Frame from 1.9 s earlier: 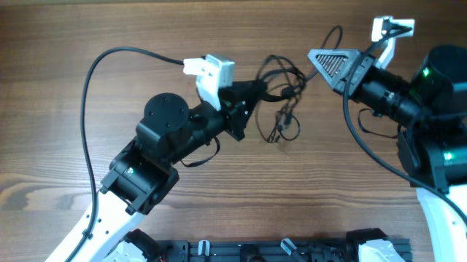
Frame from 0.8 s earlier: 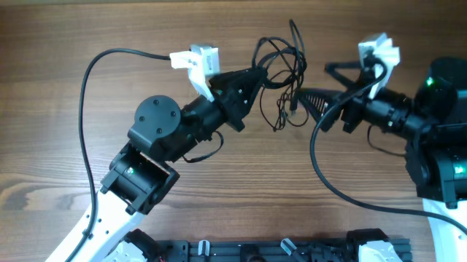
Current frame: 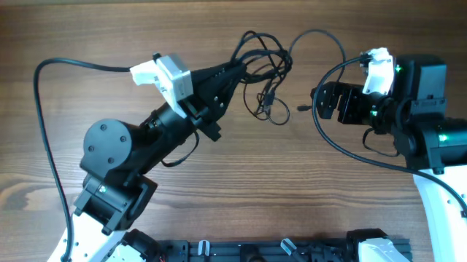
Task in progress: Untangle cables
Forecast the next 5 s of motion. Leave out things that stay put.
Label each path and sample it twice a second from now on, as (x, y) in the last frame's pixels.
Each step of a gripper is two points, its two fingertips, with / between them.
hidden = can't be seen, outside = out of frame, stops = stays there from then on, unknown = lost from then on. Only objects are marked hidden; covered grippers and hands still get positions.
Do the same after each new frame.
tangled black cables: (271, 71) (263, 74) (287, 107) (294, 102) (300, 98) (306, 93) (304, 98) (305, 91) (285, 91) (285, 101) (288, 109)
robot's left gripper: (243, 63)/(243, 63) (243, 62)/(243, 62) (267, 92)/(267, 92) (287, 104)/(287, 104) (257, 64)/(288, 92) (270, 69)/(293, 98) (284, 76)/(294, 90) (288, 81)/(288, 81) (276, 75)/(276, 75) (292, 95)/(292, 96) (298, 103)/(298, 104)
robot's right gripper: (313, 92)/(349, 95) (301, 104)/(333, 65) (307, 94)/(343, 52) (300, 103)/(302, 96) (322, 57)/(323, 57) (312, 67)/(313, 66) (308, 72)/(308, 72) (304, 76)/(314, 62) (301, 75)/(320, 55) (301, 83)/(309, 65) (300, 85)/(304, 65)

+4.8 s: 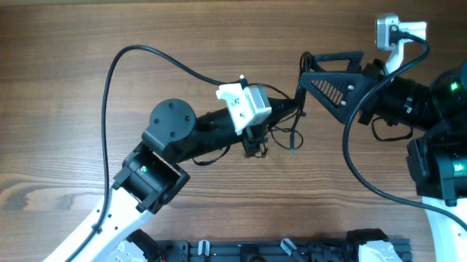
tangled black cables: (288, 108) (287, 110) (287, 108) (286, 105) (285, 129) (282, 162) (285, 158) (286, 157) (286, 155) (287, 146) (285, 139)
robot's left gripper: (298, 104)/(298, 104) (299, 101)/(299, 101) (299, 103)/(299, 103) (299, 103)/(299, 103) (287, 98)/(287, 98) (285, 146)/(285, 146) (288, 145)/(288, 146) (293, 142)/(293, 142) (299, 144)/(299, 144) (299, 135)/(299, 136) (300, 133)/(300, 133)
robot's right gripper: (301, 77)/(308, 60) (296, 75)/(299, 65) (295, 67)/(296, 63) (297, 66)/(297, 62) (315, 64)/(321, 36) (307, 111)/(318, 60) (309, 123)/(315, 80) (308, 110)/(309, 99) (308, 112)/(309, 98) (305, 120)/(310, 77) (285, 118)/(285, 112)

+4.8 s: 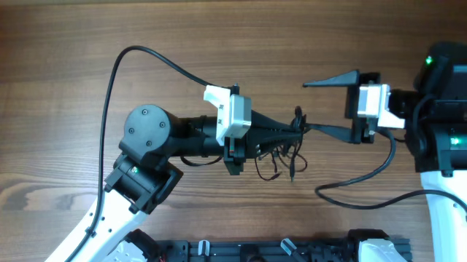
tangled black cables: (288, 144) (281, 132) (295, 115) (297, 115) (295, 121) (294, 122) (294, 120) (297, 103) (300, 85) (279, 79) (254, 96)
robot's left gripper: (300, 133)/(300, 133) (298, 127)/(298, 127) (268, 101)/(268, 102) (282, 102)/(290, 133) (288, 112)/(288, 112) (288, 111)/(288, 112) (289, 110)/(289, 110) (279, 101)/(279, 101) (274, 97)/(274, 97) (234, 80)/(234, 80) (225, 78)/(226, 78)
robot's right gripper: (299, 123)/(301, 88) (284, 110)/(284, 109) (312, 86)/(312, 85) (313, 88)/(313, 87) (307, 93)/(307, 92) (305, 111)/(312, 53) (308, 87)/(309, 86) (328, 49)/(328, 48) (377, 23)/(377, 22) (379, 20)/(379, 20) (358, 61)/(377, 21)

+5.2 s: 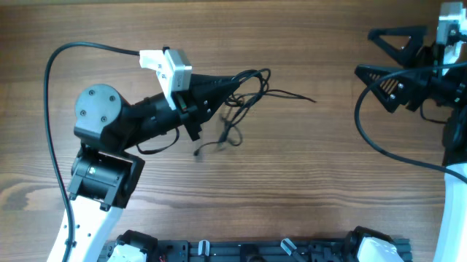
tangled black cables: (245, 102) (259, 88) (270, 82) (283, 82) (286, 84) (285, 86) (285, 86) (285, 86) (286, 85) (288, 77) (286, 58)
robot's left gripper: (237, 80)/(237, 80) (245, 55)/(245, 55) (270, 61)/(270, 61) (277, 68)/(277, 68) (178, 54)/(178, 54) (218, 74)/(241, 78) (228, 86)/(254, 74) (244, 89)/(256, 64) (253, 76)/(261, 55) (276, 64)/(276, 64) (280, 37)/(280, 37)
robot's right gripper: (355, 68)/(368, 35) (308, 86)/(321, 67) (282, 75)/(306, 62) (290, 63)/(321, 61) (324, 59)/(362, 63) (326, 60)/(363, 66) (325, 63)/(362, 71) (325, 64)/(362, 72) (325, 64)/(362, 72) (317, 69)/(351, 70) (296, 78)/(315, 67)

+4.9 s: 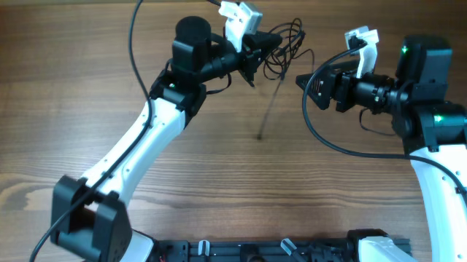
tangled black cables: (285, 57) (293, 65) (297, 72) (286, 73) (248, 76) (264, 73) (279, 79) (290, 83) (290, 81) (289, 95) (294, 98)
robot's left gripper: (281, 39)/(281, 39) (296, 46)/(296, 46) (307, 55)/(307, 55) (247, 44)/(247, 44) (256, 45)/(257, 45) (265, 33)/(265, 33) (294, 48)/(294, 48) (306, 58)/(306, 58) (307, 60)/(307, 60) (307, 57)/(307, 57) (311, 58)/(312, 58)
robot's right gripper: (297, 79)/(318, 70) (293, 69)/(308, 51) (296, 64)/(296, 64) (302, 75)/(301, 74) (315, 91)/(310, 51) (309, 67)/(333, 56) (309, 71)/(337, 45) (312, 63)/(343, 35) (315, 54)/(349, 24) (304, 84)/(328, 52) (303, 94)/(312, 64)

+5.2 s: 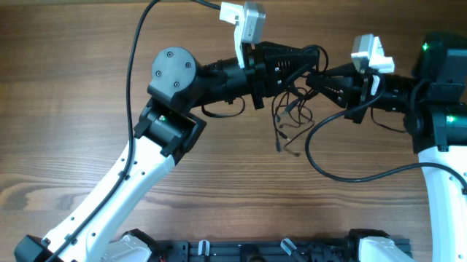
tangled black cables: (297, 98) (283, 73) (235, 62) (186, 51) (223, 83) (262, 106) (294, 102) (312, 85) (309, 91) (299, 82) (273, 75)
robot's left gripper: (316, 57)/(316, 57) outside outside outside (252, 19)/(252, 19) (319, 69)/(319, 71) (300, 39)/(303, 46) (276, 79)/(284, 109) (302, 100)/(304, 109) (288, 83)/(288, 83) (273, 67)/(274, 67)
robot's right gripper: (307, 79)/(307, 79) (311, 84)/(311, 83) (322, 70)/(322, 69) (320, 70)/(355, 54) (302, 97)/(318, 62) (291, 114)/(297, 70) (288, 84)/(288, 84) (319, 53)/(319, 52) (318, 59)/(318, 58) (331, 34)/(338, 37) (325, 61)/(343, 78)

